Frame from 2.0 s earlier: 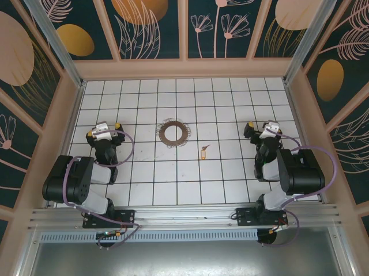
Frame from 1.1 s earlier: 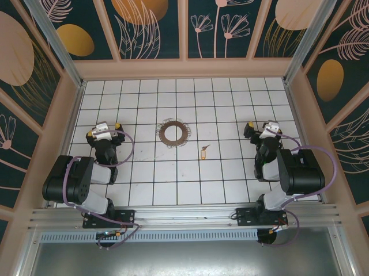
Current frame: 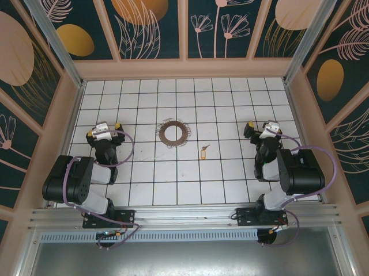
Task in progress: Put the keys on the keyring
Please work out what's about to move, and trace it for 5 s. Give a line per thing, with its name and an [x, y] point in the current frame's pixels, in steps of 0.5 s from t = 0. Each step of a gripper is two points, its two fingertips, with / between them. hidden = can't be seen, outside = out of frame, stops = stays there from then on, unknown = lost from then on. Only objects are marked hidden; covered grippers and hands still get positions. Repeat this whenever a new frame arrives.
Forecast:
robot's left gripper: [94, 130]/[115, 124] [93, 125]/[114, 119] [105, 114]/[124, 108] [152, 135]/[163, 134] [158, 142]/[166, 141] [162, 143]/[167, 142] [164, 145]/[169, 145] [166, 146]/[169, 146] [166, 146]/[170, 146] stops
robot's right gripper: [253, 122]/[272, 127] [246, 118]/[266, 121] [226, 100]/[247, 100] [215, 120]/[233, 119] [210, 125]/[226, 123] [209, 126]/[224, 125] stops

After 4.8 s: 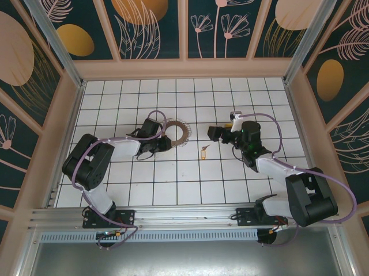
metal ring disc with small keyrings: [175, 133] [175, 132] [176, 132] [175, 133] [172, 133] [170, 132] [168, 132] [168, 134] [171, 142] [175, 142] [179, 144]
robot's left gripper: [168, 145]/[170, 145] [170, 144]/[171, 144] [171, 143]/[171, 143] [170, 143]/[170, 143] [165, 140]/[165, 140] [162, 136]/[162, 136] [162, 129]/[162, 129] [166, 126]/[166, 126] [169, 128]/[169, 128] [173, 131]/[173, 131] [176, 134]/[176, 134]
robot's right gripper: [209, 127]/[225, 125] [209, 127]/[225, 126] [210, 128]/[225, 126] [211, 126]/[226, 124] [212, 127]/[225, 124] [209, 130]/[219, 126] [203, 134]/[211, 129] [198, 133]/[203, 127] [197, 127]/[201, 120] [193, 131]/[195, 126] [187, 138]/[188, 132]

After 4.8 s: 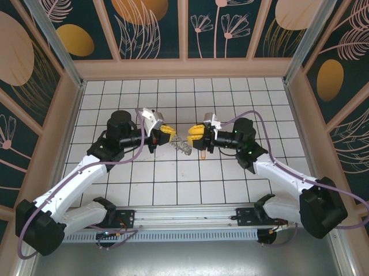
metal ring disc with small keyrings: [178, 143] [179, 146] [181, 150] [181, 150] [181, 149] [178, 146] [175, 145] [174, 148] [178, 148] [174, 150] [177, 152]
robot's left gripper: [175, 132]/[175, 132] [177, 134]/[177, 134] [178, 136]/[178, 136] [178, 137]/[178, 137] [179, 137]/[179, 137] [173, 131]/[176, 137] [169, 135]/[172, 141] [170, 135]/[172, 141] [172, 138]/[173, 142] [172, 140]/[173, 144] [173, 143]/[174, 146]
robot's right gripper: [187, 137]/[189, 132] [185, 140]/[186, 134] [182, 141]/[183, 134] [181, 140]/[181, 135] [181, 138]/[181, 138] [178, 134]/[178, 134] [176, 141]/[176, 141] [175, 143]/[175, 143] [175, 144]/[175, 144] [175, 146]/[175, 146] [177, 147]/[177, 147]

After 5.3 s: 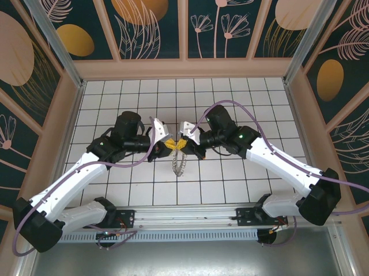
robot's right gripper: [177, 148]/[177, 148] [178, 148]/[178, 148] [179, 148]/[179, 148] [181, 150]/[182, 141] [192, 143]/[194, 135] [189, 148]/[189, 142] [186, 148]/[186, 142] [185, 147]/[185, 143] [184, 145]/[184, 145] [182, 147]/[182, 147] [182, 147]/[182, 147]

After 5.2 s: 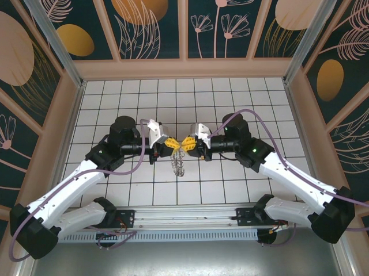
metal ring disc with small keyrings: [179, 156] [180, 157] [176, 157] [173, 155] [172, 154] stops
robot's left gripper: [179, 146]/[179, 146] [178, 147]/[178, 147] [174, 146]/[174, 146] [169, 141]/[169, 141] [168, 142]/[168, 142] stops
robot's right gripper: [182, 148]/[183, 145] [199, 138]/[207, 126] [207, 144]/[216, 141] [202, 144]/[210, 142] [199, 144]/[204, 143] [201, 145]/[207, 144] [202, 147]/[206, 146] stops

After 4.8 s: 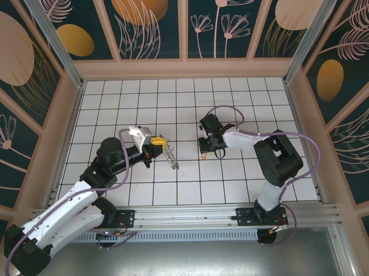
metal ring disc with small keyrings: [170, 153] [172, 151] [175, 149] [180, 150] [180, 151] [181, 152] stops
key with yellow tag: [205, 152] [201, 143] [196, 134] [192, 139] [192, 142] stops
robot's left gripper: [166, 141]/[166, 141] [169, 140]/[169, 140] [174, 135]/[174, 135] [178, 136]/[178, 136] [180, 137]/[180, 137] stops
robot's right gripper: [205, 147]/[205, 147] [199, 132]/[199, 132] [197, 126]/[197, 126] [191, 135]/[191, 135] [191, 137]/[191, 137] [189, 139]/[189, 139] [188, 139]/[188, 139] [188, 138]/[188, 138] [187, 137]/[187, 137] stops

